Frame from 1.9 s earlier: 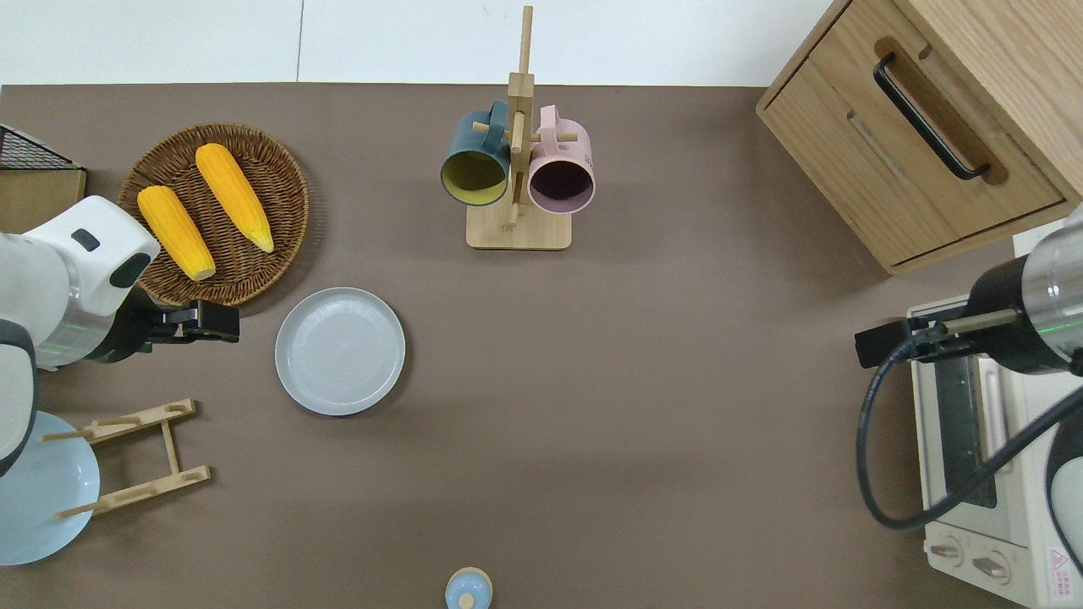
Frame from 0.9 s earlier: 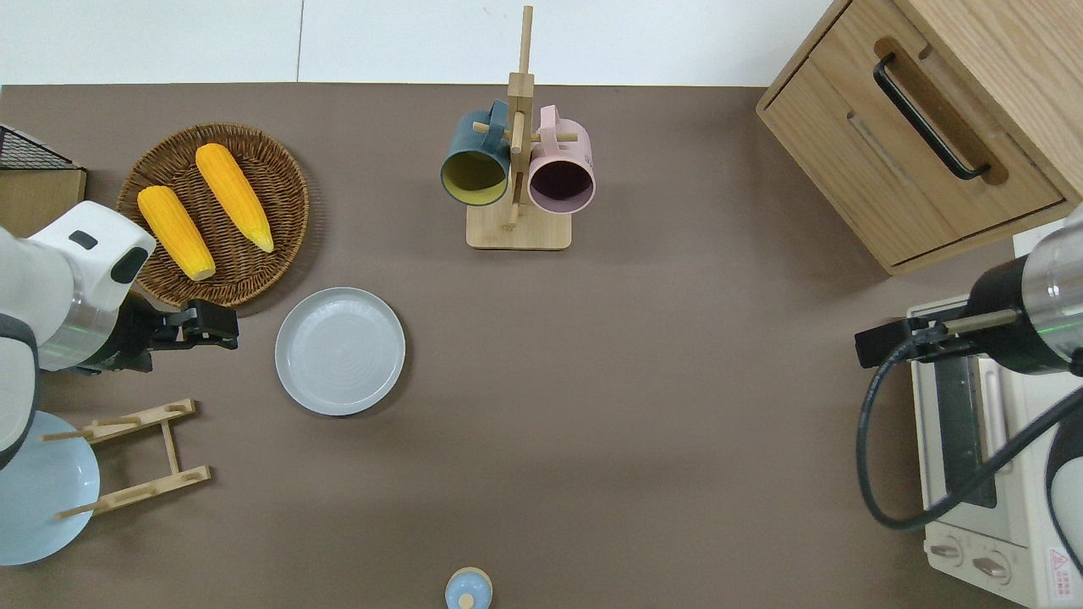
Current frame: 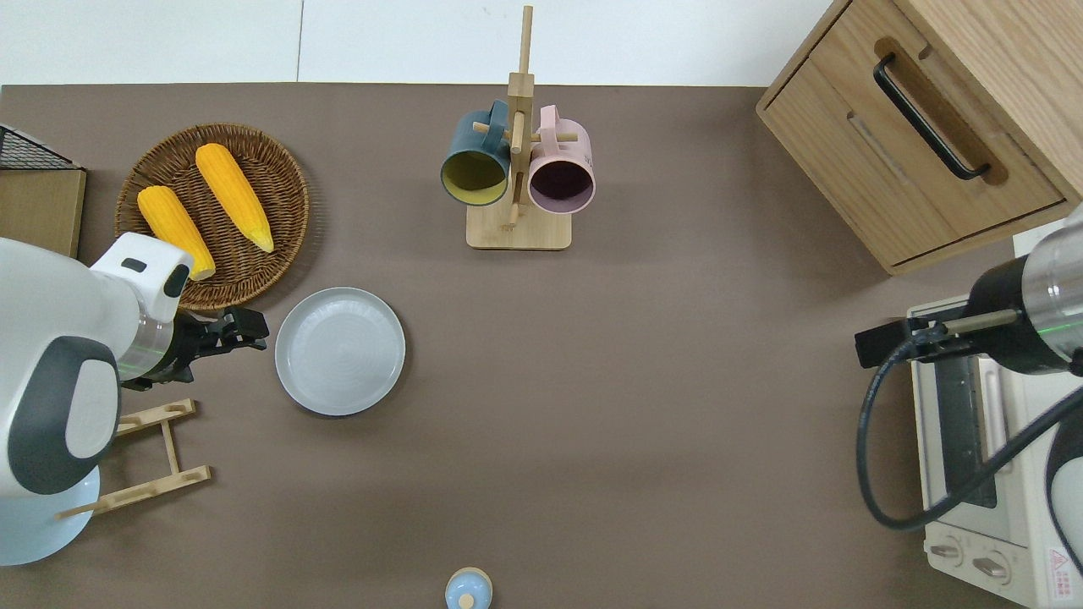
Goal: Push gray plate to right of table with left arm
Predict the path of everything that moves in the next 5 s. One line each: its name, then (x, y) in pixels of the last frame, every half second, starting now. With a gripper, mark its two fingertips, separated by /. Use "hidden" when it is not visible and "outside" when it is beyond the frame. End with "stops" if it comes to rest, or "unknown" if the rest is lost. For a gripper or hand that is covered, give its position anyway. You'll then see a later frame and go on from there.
gray plate: (340, 350) (340, 350) (340, 350) (340, 350) (340, 350) (335, 356) (335, 366) (361, 366) (391, 366) (433, 370) (480, 376)
robot's left gripper: (261, 347)/(194, 377) (276, 372)/(215, 401) (285, 380)/(228, 409) (293, 383)/(238, 411) (299, 383)/(246, 410) (295, 388)/(264, 403) (283, 392)/(280, 394) (284, 392)/(282, 393) (337, 395)/(336, 396) (380, 403)/(378, 405) (429, 411)/(427, 412)

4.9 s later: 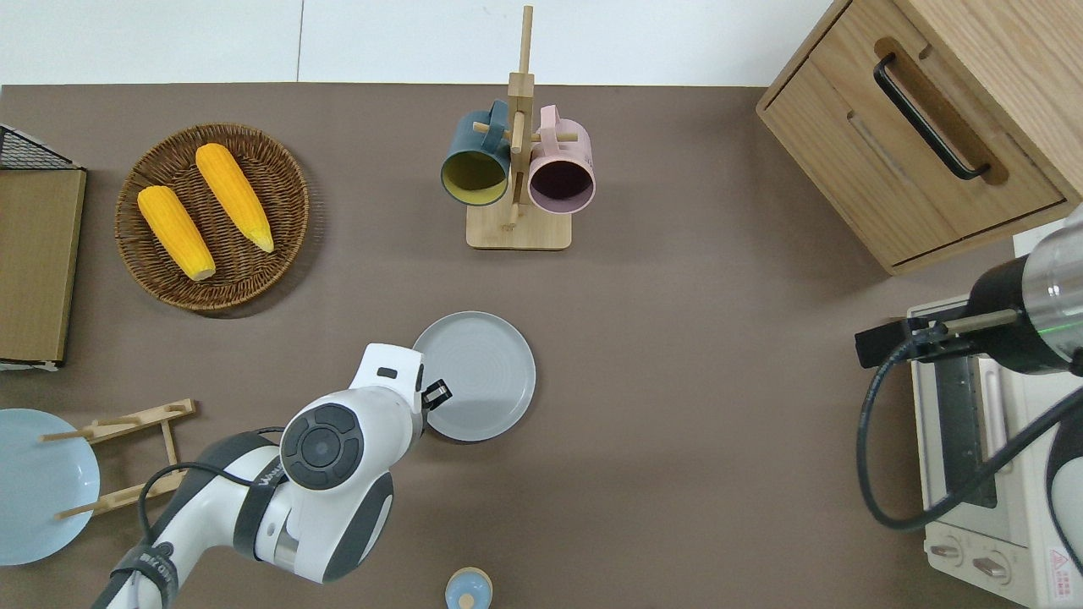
gray plate: (472, 376) (529, 376) (578, 378) (627, 380) (670, 383) (686, 385) stops
robot's left gripper: (422, 410)/(421, 412) (477, 411)/(475, 412) (547, 419)/(546, 421) (592, 421)/(590, 422) (628, 424)/(626, 425) (644, 427)/(642, 428) (649, 420)/(627, 436) (657, 399)/(608, 437) (605, 366)/(551, 402) (524, 326)/(458, 354) (443, 323)/(365, 342)

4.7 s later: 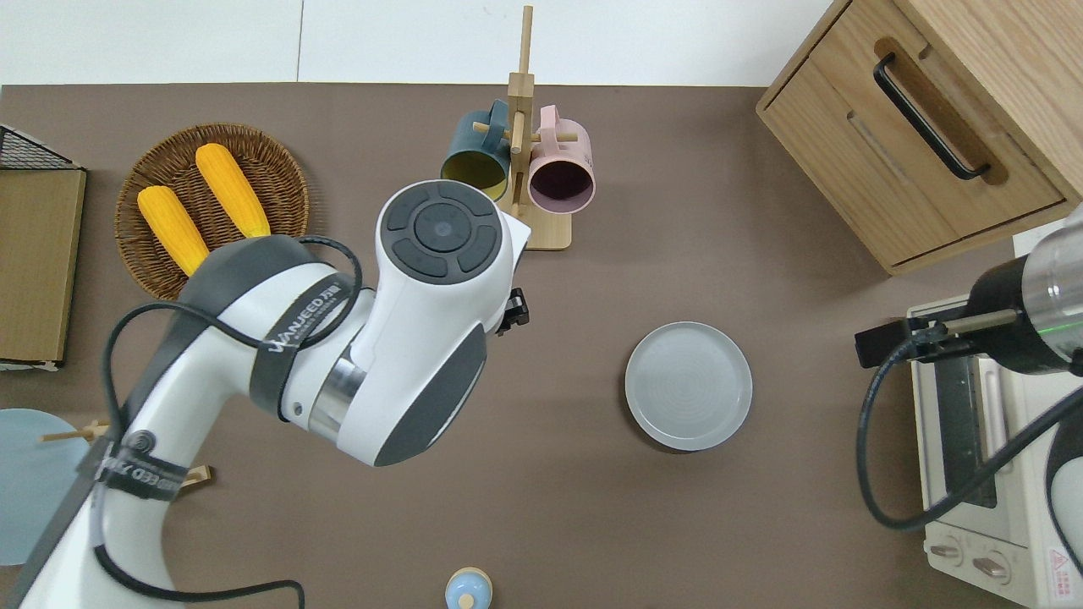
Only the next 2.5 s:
robot's left gripper: (498, 331)/(427, 355) (404, 317)/(323, 336) (263, 311)/(172, 324) (165, 335)/(73, 341) (165, 368)/(78, 372) (192, 383)/(108, 386)

